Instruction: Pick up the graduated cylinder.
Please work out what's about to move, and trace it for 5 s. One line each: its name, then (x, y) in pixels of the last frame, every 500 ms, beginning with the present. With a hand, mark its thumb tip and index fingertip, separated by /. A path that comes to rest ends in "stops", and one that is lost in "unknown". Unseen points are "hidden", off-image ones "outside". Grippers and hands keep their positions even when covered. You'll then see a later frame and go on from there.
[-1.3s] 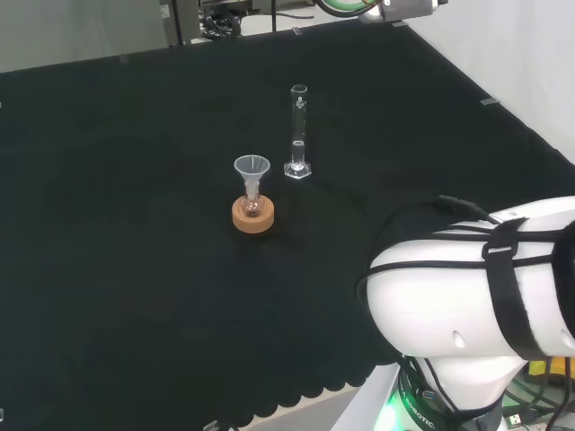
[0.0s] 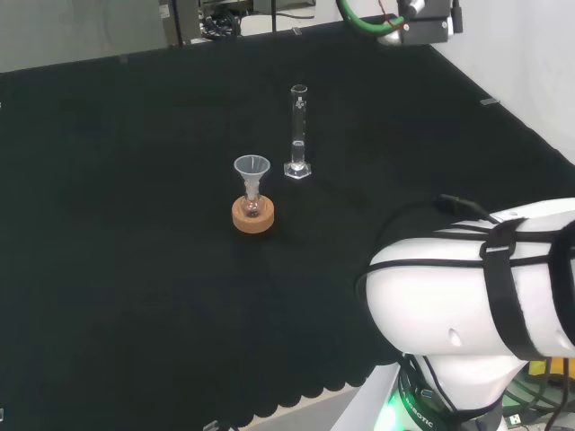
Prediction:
five-fingered robot hand: outside outside (311, 34)/(326, 13) (307, 59)/(322, 36) (304, 70)/(319, 45) (305, 85)/(319, 56) (311, 101)/(320, 69) (306, 115)/(311, 83) (301, 128)/(303, 95) (297, 132)/(299, 101) (293, 136)/(294, 105)

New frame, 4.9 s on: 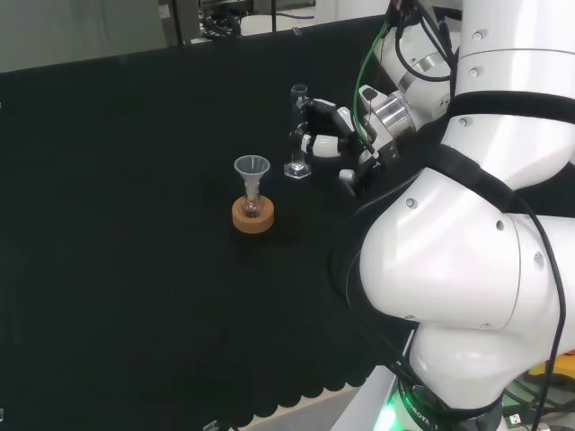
clear glass graduated cylinder: (298, 134) (298, 134) (298, 134) (298, 134) (298, 134) (300, 134) (301, 134) (304, 136) (308, 125) (309, 117) (315, 114)
five-fingered robot hand: (294, 135)/(295, 104) (292, 137)/(293, 107) (291, 136)/(290, 108) (291, 136)/(290, 107) (291, 137)/(289, 110) (293, 135)/(290, 111) (293, 134)/(291, 115) (293, 136)/(293, 120) (295, 125)/(296, 110) (296, 120)/(294, 104) (302, 119)/(297, 104)

